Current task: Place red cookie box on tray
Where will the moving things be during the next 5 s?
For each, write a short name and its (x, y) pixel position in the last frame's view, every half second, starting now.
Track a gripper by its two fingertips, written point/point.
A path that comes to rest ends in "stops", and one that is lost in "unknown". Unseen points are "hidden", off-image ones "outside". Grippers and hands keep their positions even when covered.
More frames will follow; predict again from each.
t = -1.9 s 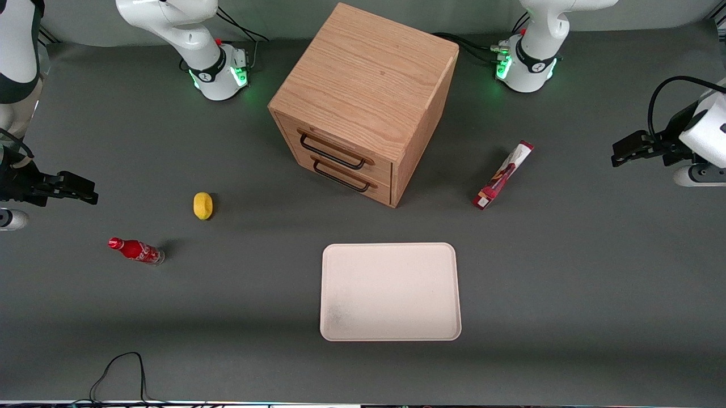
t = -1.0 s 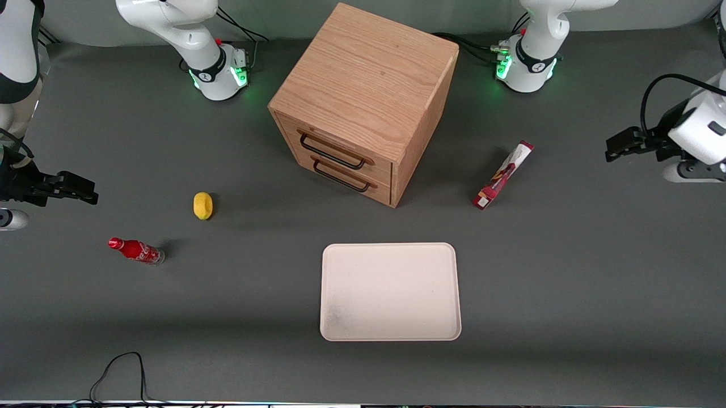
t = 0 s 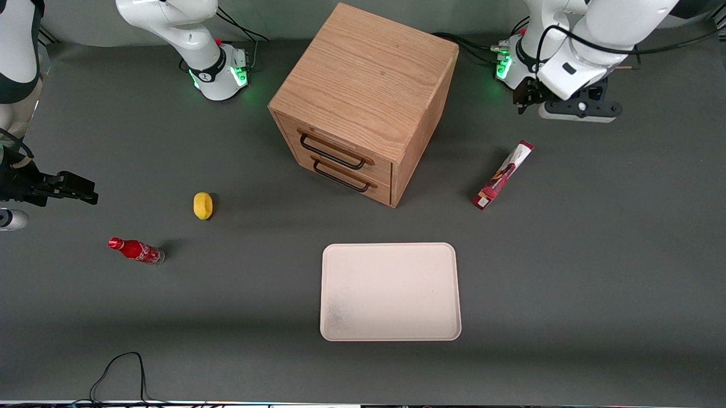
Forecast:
red cookie box: (504, 175) (504, 175) (504, 175) (504, 175) (504, 175) (504, 175) (505, 174) (512, 174) (529, 164) (557, 153) (562, 173)
gripper: (521, 111)/(563, 113) (522, 103)/(561, 115) (520, 111)/(555, 130) (507, 132)/(536, 149) (496, 152)/(523, 168) (492, 161)/(518, 176) (500, 168)/(511, 174) (511, 174)/(512, 174) (533, 158)/(534, 158) (572, 133)/(573, 134) (573, 162)/(574, 163)

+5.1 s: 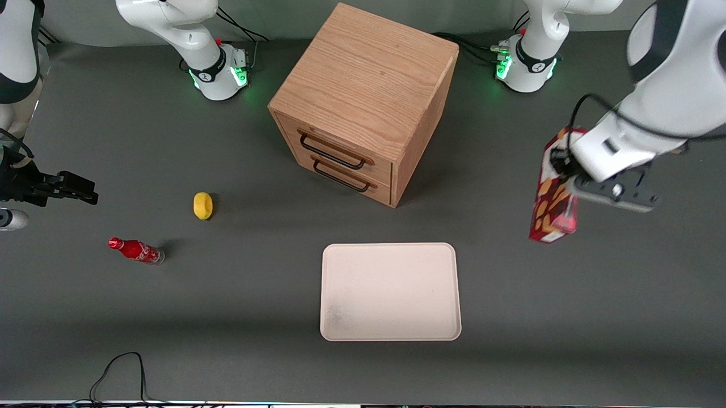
red cookie box: (559, 185) (501, 236) (476, 256) (457, 274) (444, 281) stops
gripper: (562, 180)/(563, 180) (500, 233)/(501, 233) (476, 254)/(477, 254) (457, 272)/(458, 272) (444, 278)/(445, 278) (441, 279)/(448, 278) (434, 272)/(467, 271) (458, 222)/(500, 220) (490, 185)/(538, 180) (549, 187)/(596, 184) (602, 173)/(648, 169)

